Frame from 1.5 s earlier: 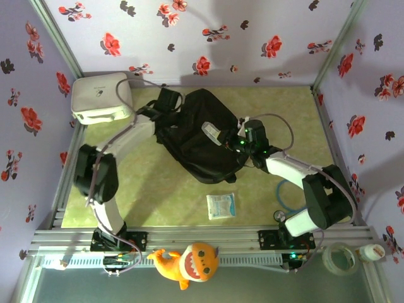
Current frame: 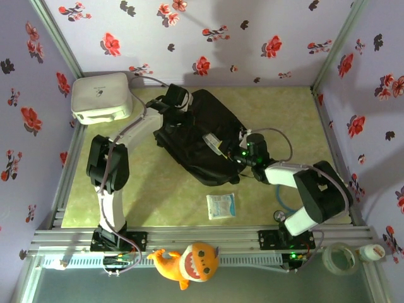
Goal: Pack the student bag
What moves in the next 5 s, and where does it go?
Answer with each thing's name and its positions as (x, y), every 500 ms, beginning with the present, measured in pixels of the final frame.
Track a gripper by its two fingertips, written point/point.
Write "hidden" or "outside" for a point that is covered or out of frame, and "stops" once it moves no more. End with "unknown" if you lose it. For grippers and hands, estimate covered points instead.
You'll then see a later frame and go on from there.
clear plastic case: (215, 145) (213, 142) (211, 139) (210, 136) hidden hidden hidden hidden hidden hidden hidden
robot's left gripper: (192, 122)/(192, 122) (190, 121)/(190, 121) (189, 122)/(189, 122) (189, 122)/(189, 122) (189, 122)/(189, 122) (185, 122)/(192, 121) (169, 134)/(178, 129) (176, 149)/(182, 143) (180, 147)/(183, 144) stops
robot's right gripper: (218, 146)/(220, 148) (211, 134)/(213, 137) (213, 136)/(219, 143) (214, 140)/(217, 142) (207, 133)/(209, 134) (207, 133)/(210, 135) (208, 134)/(216, 136) (193, 135)/(202, 134) (190, 137)/(197, 136) (193, 138)/(195, 137) (195, 133)/(195, 133)

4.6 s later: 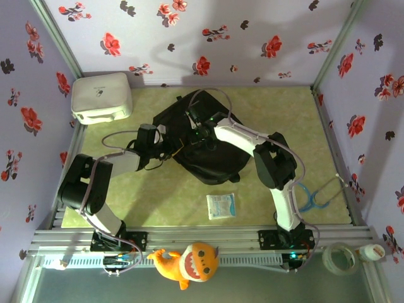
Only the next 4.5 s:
black backpack: (203, 137) (203, 137) (203, 137) (204, 136) (209, 134) (213, 133) (216, 131) stops
robot's left gripper: (180, 148)/(183, 145) (181, 148)/(185, 144) (184, 146)/(186, 144) (185, 145)/(185, 145) (184, 144)/(184, 144) (185, 140)/(185, 140) (191, 116)/(193, 115) (159, 107)/(175, 100) (105, 140)/(127, 129) (89, 157)/(111, 146)
robot's right gripper: (194, 137)/(194, 137) (194, 132)/(194, 132) (193, 134)/(193, 134) (210, 125)/(210, 125) (231, 117)/(231, 117) (233, 117)/(233, 117) (246, 118)/(246, 118) (251, 101)/(274, 109) (289, 134)/(311, 146) (286, 146)/(307, 155)

